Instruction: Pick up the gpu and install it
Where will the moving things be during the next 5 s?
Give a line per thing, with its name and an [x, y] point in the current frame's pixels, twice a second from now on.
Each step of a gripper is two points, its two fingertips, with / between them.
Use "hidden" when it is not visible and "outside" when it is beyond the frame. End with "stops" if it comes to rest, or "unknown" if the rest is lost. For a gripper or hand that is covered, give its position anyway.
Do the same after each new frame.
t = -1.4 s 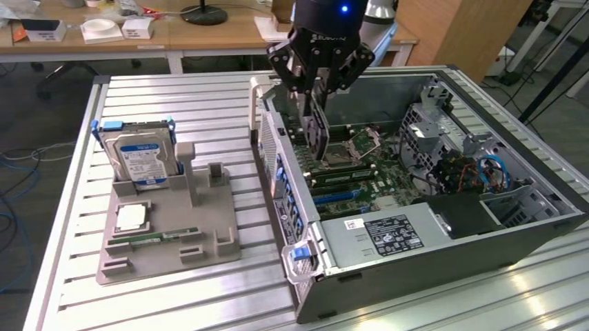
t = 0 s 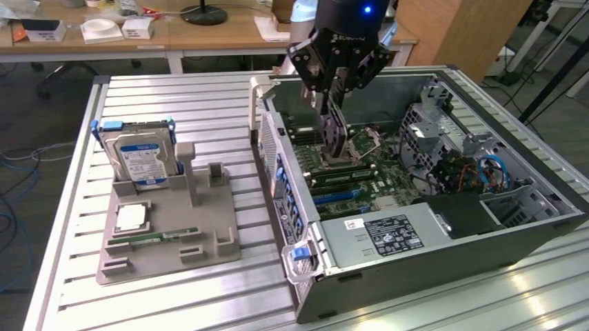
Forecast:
graphics card: [329, 117] [337, 116] [346, 115] [354, 114] [362, 113] [370, 112] [377, 111] [383, 109] [389, 107] [394, 105] [397, 105]
gripper: [332, 111]/[321, 112] [339, 110]/[328, 111] [348, 110]/[338, 110] [356, 109]/[346, 109] [365, 108]/[355, 109] [374, 107]/[364, 108] [382, 106]/[372, 107] [389, 106]/[379, 107] [394, 105]/[384, 106] [399, 105]/[390, 106] [401, 104]/[392, 105]

